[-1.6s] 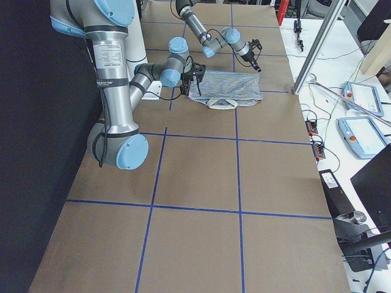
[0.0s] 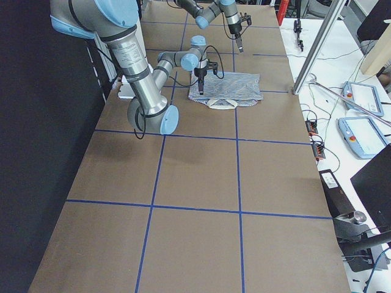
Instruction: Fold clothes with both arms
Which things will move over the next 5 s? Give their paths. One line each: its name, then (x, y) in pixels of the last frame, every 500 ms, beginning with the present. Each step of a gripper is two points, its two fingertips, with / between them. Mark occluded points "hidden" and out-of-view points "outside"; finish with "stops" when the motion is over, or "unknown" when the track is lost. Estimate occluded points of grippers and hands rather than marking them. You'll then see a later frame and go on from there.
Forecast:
robot's right gripper: (202, 86)/(202, 95) (197, 89)/(197, 97) (195, 93)/(195, 100) (194, 94)/(194, 101) (193, 97)/(194, 103) (194, 104)/(195, 110) (200, 95)/(202, 101) (202, 91)/(205, 98) (200, 96)/(203, 102) (200, 98)/(203, 104) (201, 106)/(205, 111)

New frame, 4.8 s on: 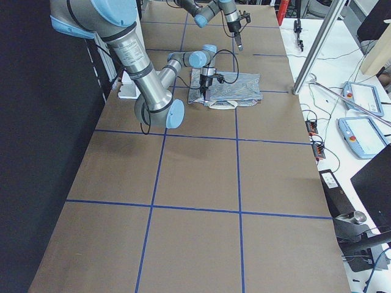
robot's right gripper: (202, 101)/(205, 107) (204, 105)/(208, 111) (217, 93)/(221, 99) (219, 94)/(222, 100) (218, 99)/(221, 104) (225, 108)/(229, 114) (232, 107)/(238, 114) (241, 93)/(247, 100) (241, 93)/(246, 99) (240, 96)/(245, 102) (246, 102)/(252, 109)

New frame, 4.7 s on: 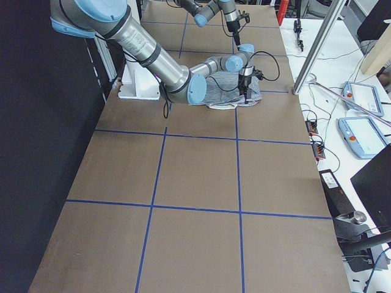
robot's left gripper: (239, 46)/(240, 51) (238, 46)/(239, 51) (238, 45)/(239, 50) (227, 49)/(230, 53) (205, 61)/(210, 66) (193, 67)/(199, 74) (193, 68)/(198, 74) (193, 70)/(197, 74) (195, 72)/(196, 72) stops
robot's right gripper: (241, 97)/(246, 104) (252, 107)/(258, 113) (260, 103)/(267, 111) (250, 91)/(254, 101) (240, 89)/(241, 100) (238, 88)/(239, 100) (238, 88)/(239, 100) (238, 89)/(239, 100) (237, 89)/(238, 101) (232, 87)/(232, 99) (211, 84)/(205, 94)

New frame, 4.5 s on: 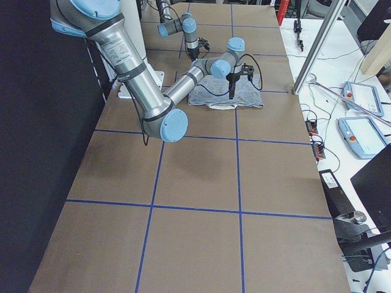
robot's right gripper: (231, 87)/(230, 99) (211, 84)/(204, 94) (201, 84)/(191, 92) (200, 89)/(189, 94) (199, 92)/(188, 97) (199, 93)/(187, 98) (198, 94)/(187, 98) (197, 95)/(188, 98) (197, 94)/(188, 98) (196, 95)/(190, 97) (193, 95)/(192, 95)

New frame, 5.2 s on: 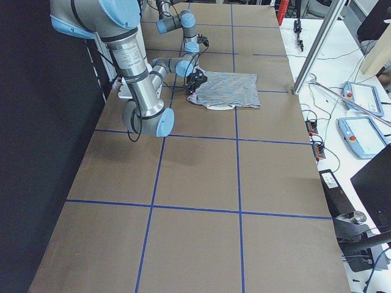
striped shirt: (224, 89) (217, 88) (213, 88) (215, 89) (219, 89) (224, 89) stops
robot's left gripper: (196, 69)/(196, 69) (190, 69)/(190, 69) (177, 65)/(178, 65) (188, 62)/(188, 62) (200, 65)/(200, 65) (220, 60)/(221, 60) (239, 56)/(243, 59) (238, 57)/(243, 61) (237, 62)/(241, 67) (228, 67)/(231, 72) (221, 73)/(224, 79)
robot's right gripper: (194, 94)/(193, 94) (190, 90)/(189, 91) (183, 86)/(182, 87) (191, 86)/(191, 87) (200, 88)/(199, 89) (229, 86)/(228, 87) (257, 84)/(250, 92) (266, 83)/(259, 94) (275, 88)/(268, 99) (276, 90)/(269, 101) (278, 91)/(271, 103)

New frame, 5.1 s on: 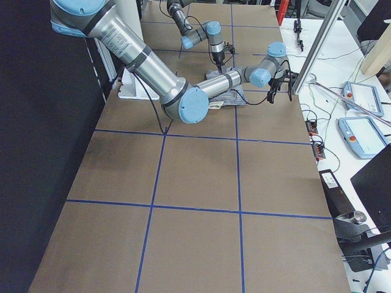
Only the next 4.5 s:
robot's left gripper: (221, 74)/(225, 79) (227, 76)/(230, 81) (244, 73)/(248, 78) (259, 60)/(262, 65) (266, 29)/(267, 34) outside outside outside outside outside
robot's right gripper: (278, 91)/(272, 103) (278, 92)/(272, 104) (278, 93)/(273, 105) (280, 95)/(274, 108) (282, 121)/(280, 136) (264, 154)/(269, 173) (226, 185)/(232, 208) (218, 191)/(223, 215) (215, 194)/(219, 218) (220, 193)/(223, 216)

